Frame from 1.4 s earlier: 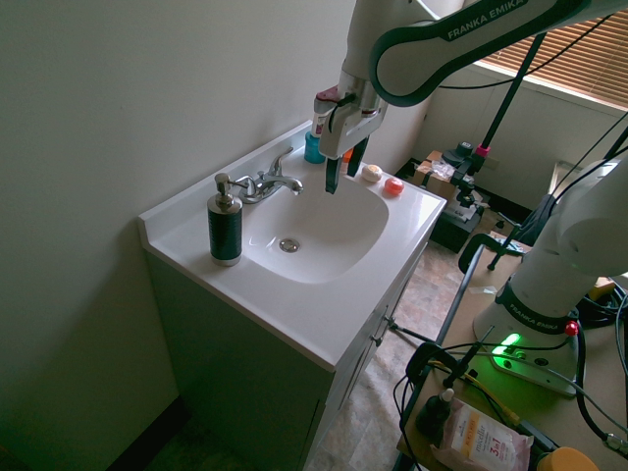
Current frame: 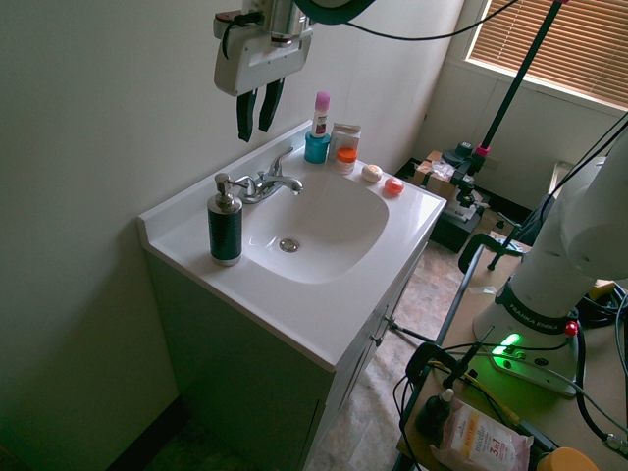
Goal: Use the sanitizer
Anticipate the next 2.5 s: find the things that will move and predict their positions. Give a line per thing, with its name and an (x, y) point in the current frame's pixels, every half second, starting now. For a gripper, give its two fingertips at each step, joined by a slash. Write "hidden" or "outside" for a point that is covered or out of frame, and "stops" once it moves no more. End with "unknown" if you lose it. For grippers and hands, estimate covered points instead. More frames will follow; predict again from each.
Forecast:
robot gripper: (244, 140)/(264, 131) (229, 151)/(238, 147) (224, 168)/(229, 168) (228, 178)/(232, 177) (252, 169)/(256, 168) (274, 161)/(278, 160)

